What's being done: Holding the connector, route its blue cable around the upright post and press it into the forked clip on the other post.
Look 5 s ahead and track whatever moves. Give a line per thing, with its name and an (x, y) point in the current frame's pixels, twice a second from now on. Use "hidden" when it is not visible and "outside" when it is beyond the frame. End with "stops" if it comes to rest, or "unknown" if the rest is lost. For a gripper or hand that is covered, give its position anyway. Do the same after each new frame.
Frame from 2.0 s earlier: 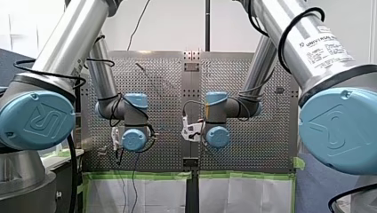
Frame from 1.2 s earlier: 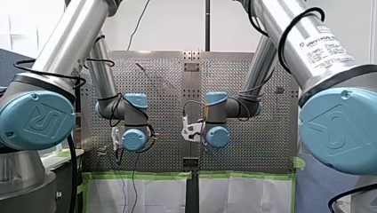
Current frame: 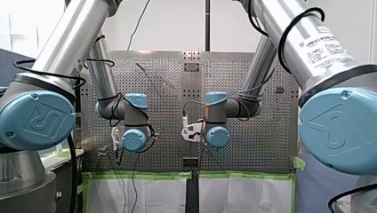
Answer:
blue cable with connector: (141, 161) (141, 161) (141, 161) (141, 161) (141, 161) (141, 161) (141, 161) (141, 167) (140, 169) (139, 169) (141, 165)
robot's left gripper: (148, 130) (148, 130) (148, 130) (148, 130) (148, 130) (148, 130) (148, 130) (147, 141) (147, 143) (147, 143) (154, 135)
robot's right gripper: (202, 126) (202, 126) (202, 126) (202, 126) (202, 126) (202, 126) (202, 126) (202, 126) (200, 128) (195, 141) (196, 143)

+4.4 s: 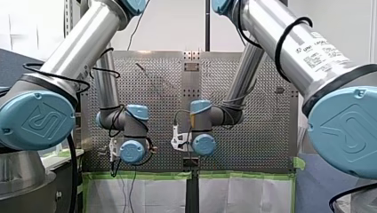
blue cable with connector: (139, 169) (141, 165) (142, 161) (143, 155) (141, 147) (137, 138) (136, 131) (136, 127) (133, 126) (131, 128) (132, 130)
robot's left gripper: (147, 143) (151, 139) (157, 122) (152, 114) (145, 103) (136, 90) (128, 67) (124, 49) (122, 51) (115, 56) (111, 63)
robot's right gripper: (194, 138) (196, 147) (195, 128) (195, 112) (194, 89) (188, 67) (183, 57) (182, 53) (180, 58) (180, 54) (184, 61)

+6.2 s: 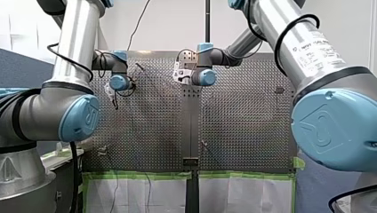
blue cable with connector: (137, 135) (138, 138) (140, 141) (142, 144) (145, 144) (147, 142) (149, 141) (151, 140) (153, 138) stops
robot's right gripper: (182, 78) (181, 96) (182, 107) (183, 118) (186, 137) (191, 155) (199, 168) (210, 176) (219, 183) (219, 182) (223, 170)

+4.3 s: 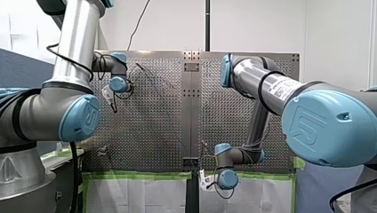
robot's right gripper: (219, 183) (221, 174) (224, 164) (226, 158) (228, 152) (229, 152) (227, 151) (225, 151) stops

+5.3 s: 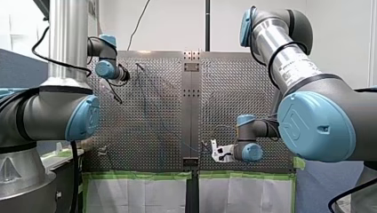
robot's left gripper: (126, 76) (118, 67) (114, 42) (115, 15) (117, 22) (124, 50) (121, 58) (116, 61) (113, 62) (121, 65) (133, 65)

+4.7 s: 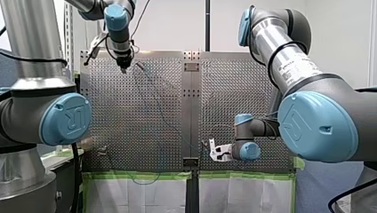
robot's left gripper: (126, 67) (137, 64) (151, 65) (153, 65) (151, 61) (150, 64) (150, 66) (148, 70) (149, 69) (148, 67) (144, 70)

